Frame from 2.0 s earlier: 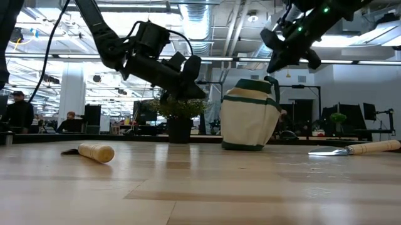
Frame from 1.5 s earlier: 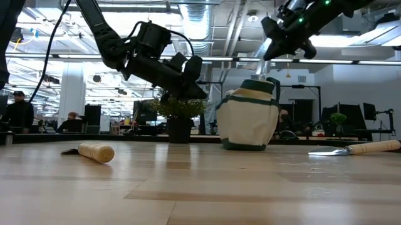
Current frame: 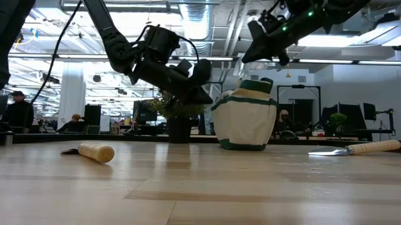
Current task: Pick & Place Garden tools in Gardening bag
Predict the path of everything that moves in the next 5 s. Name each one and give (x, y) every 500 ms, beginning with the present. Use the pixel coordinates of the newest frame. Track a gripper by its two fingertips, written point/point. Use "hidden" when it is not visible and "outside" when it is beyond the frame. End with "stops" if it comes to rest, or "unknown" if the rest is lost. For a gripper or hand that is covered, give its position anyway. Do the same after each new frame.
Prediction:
wooden-handled metal trowel: (239, 74) (240, 71) (237, 81) (233, 98) (233, 102) stops
robot's left gripper: (213, 93)/(213, 92) (212, 97)/(212, 97) (212, 97)/(212, 97) (211, 97)/(211, 97) (211, 97)/(211, 97) (197, 82)/(198, 82) (159, 30)/(160, 23) outside outside outside outside
robot's right gripper: (242, 61)/(242, 61) (247, 55)/(247, 55) (237, 65)/(237, 65) (234, 82)/(234, 82) (232, 89)/(232, 89) (240, 78)/(245, 79) (256, 52)/(263, 55) (254, 62)/(260, 65) (255, 64)/(260, 67) stops

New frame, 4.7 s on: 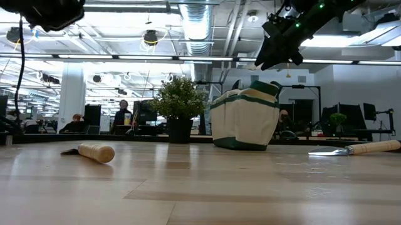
wide wooden-handled trowel: hidden hidden hidden hidden hidden hidden hidden hidden (13, 124) (65, 75) (137, 52)
robot's left gripper: outside outside outside outside outside outside outside outside outside (84, 55)/(91, 51) (172, 38)/(175, 35)
robot's right gripper: (255, 64)/(260, 68) (254, 65)/(260, 68) (255, 65)/(260, 69) (255, 66)/(261, 70) (256, 67)/(261, 70) (257, 67)/(261, 71) (257, 67)/(261, 71) (257, 67)/(261, 71) (254, 64)/(258, 67) (250, 59)/(254, 62) (242, 50)/(246, 55)

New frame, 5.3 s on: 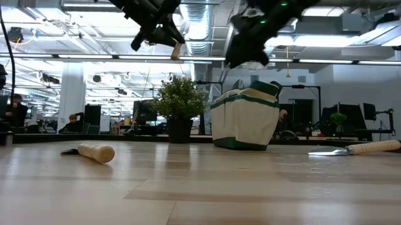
wide wooden-handled trowel: (180, 39) (175, 27) (175, 28) (177, 32) (185, 45) (190, 61) (187, 75) (192, 81) (200, 81) stops
robot's left gripper: (176, 35)/(179, 32) (171, 22)/(174, 19) (171, 23)/(174, 20) (171, 22)/(174, 19) (183, 42)/(186, 40) (179, 57)/(181, 54) (186, 74)/(188, 71) (196, 77)/(199, 73) (203, 79)/(205, 75) (203, 75)/(205, 72) (205, 70)/(206, 66)
robot's right gripper: (224, 62)/(228, 66) (211, 84)/(218, 88) (216, 87)/(223, 91) (215, 97)/(220, 99) (223, 98)/(223, 99) (220, 95)/(220, 95) (218, 93)/(218, 93) (219, 93)/(219, 93) (219, 85)/(219, 85) (218, 83)/(218, 83) (215, 81)/(215, 81)

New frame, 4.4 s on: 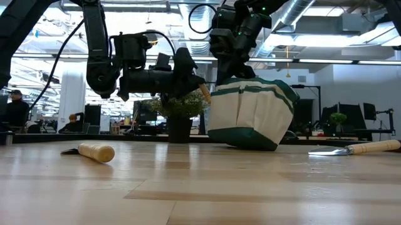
beige and green canvas gardening bag: (251, 114) (251, 113) (251, 112) (227, 119) (224, 120) (221, 115) (216, 111) stops
wooden-handled metal trowel: hidden hidden hidden hidden hidden hidden (177, 94) (174, 88) (172, 85) stops
wide wooden-handled trowel: (199, 81) (200, 80) (202, 80) (181, 58) (172, 44) (172, 47) (162, 25) (151, 19) (137, 11) (137, 8) (171, 20)
robot's left gripper: (202, 77)/(204, 74) (205, 69)/(207, 66) (208, 80)/(210, 77) (185, 56)/(186, 53) (175, 43)/(177, 39) (174, 46)/(175, 42) (165, 26)/(166, 22) (152, 17)/(152, 12) (139, 12)/(139, 5) outside outside
robot's right gripper: (218, 83)/(218, 83) (217, 82)/(217, 82) (213, 79)/(213, 79) (216, 92)/(216, 92) (212, 97)/(212, 97) (203, 82)/(203, 82) (196, 89)/(196, 89) (189, 89)/(196, 89) (190, 32)/(201, 40) outside/(227, 9) outside/(235, 8)

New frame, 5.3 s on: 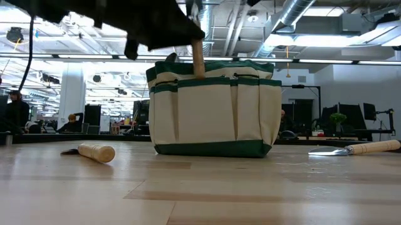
wide wooden-handled trowel: (196, 31) (198, 43) (200, 54) (201, 65) (204, 74) stops
robot's left gripper: (199, 17)/(203, 12) (201, 32)/(205, 27) (202, 50)/(208, 46) (202, 52)/(212, 43) (193, 21)/(206, 4) outside outside (36, 33)/(51, 22) (54, 90)/(71, 84) (54, 104)/(92, 93) (53, 115)/(98, 105)
robot's right gripper: outside/(249, 3) outside outside outside outside outside outside outside/(265, 5) (261, 3)/(272, 17) (264, 11)/(275, 22) (267, 10)/(277, 21)

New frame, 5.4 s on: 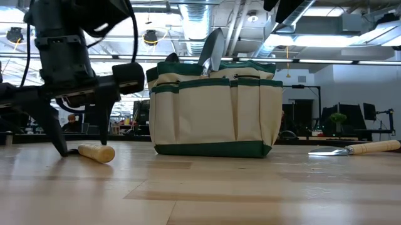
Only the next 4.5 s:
narrow wooden-handled trowel: (88, 153) (66, 151) (49, 149) (63, 99) (76, 52) (87, 27) hidden hidden hidden hidden
robot's left gripper: (64, 131)/(102, 123) (58, 136)/(79, 134) (57, 136)/(63, 136) (82, 86)/(87, 83) (82, 43)/(87, 40) outside outside outside outside outside
robot's right gripper: (267, 9)/(277, 20) (269, 11)/(279, 21) (270, 11)/(279, 21) (268, 11)/(278, 22) (262, 13)/(273, 23) outside outside outside outside outside

